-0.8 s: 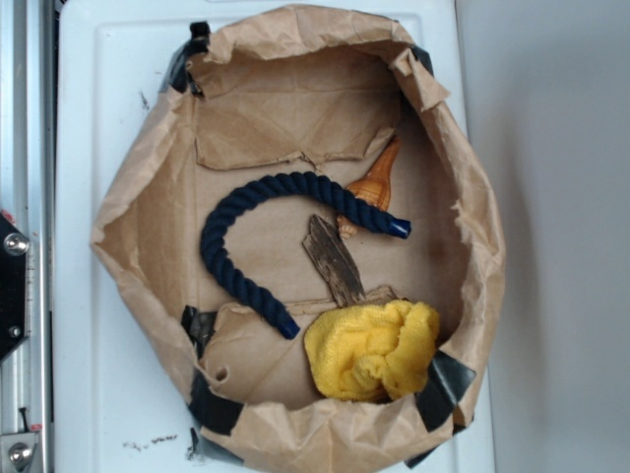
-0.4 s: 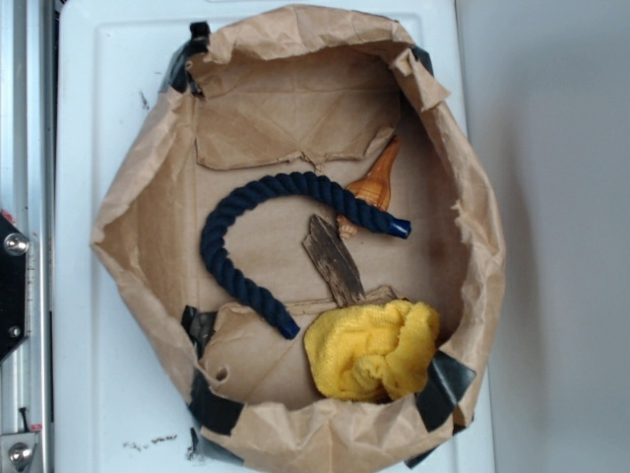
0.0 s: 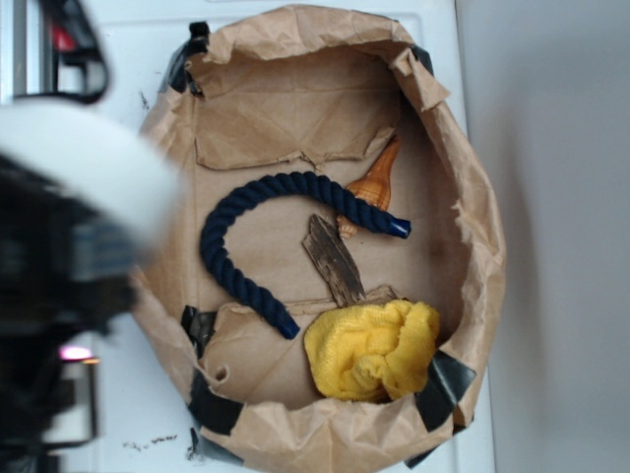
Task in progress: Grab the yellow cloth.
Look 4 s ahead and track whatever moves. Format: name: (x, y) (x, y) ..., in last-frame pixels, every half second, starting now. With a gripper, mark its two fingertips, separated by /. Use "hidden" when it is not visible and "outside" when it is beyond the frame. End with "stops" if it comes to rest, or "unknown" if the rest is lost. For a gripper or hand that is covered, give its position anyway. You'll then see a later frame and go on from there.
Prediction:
yellow cloth: (371, 351) (371, 351) (371, 351) (371, 351) (371, 351) (375, 352) hidden hidden (387, 319)
brown piece of wood: (334, 261) (334, 261) (334, 261) (334, 261) (334, 261) (339, 261) (326, 259) (312, 256) (310, 255)
robot gripper: outside outside outside (345, 334)/(407, 300) (333, 358)/(391, 319) (349, 362)/(384, 335) (366, 352)/(388, 335) (377, 334)/(392, 322) (365, 274)/(382, 263)

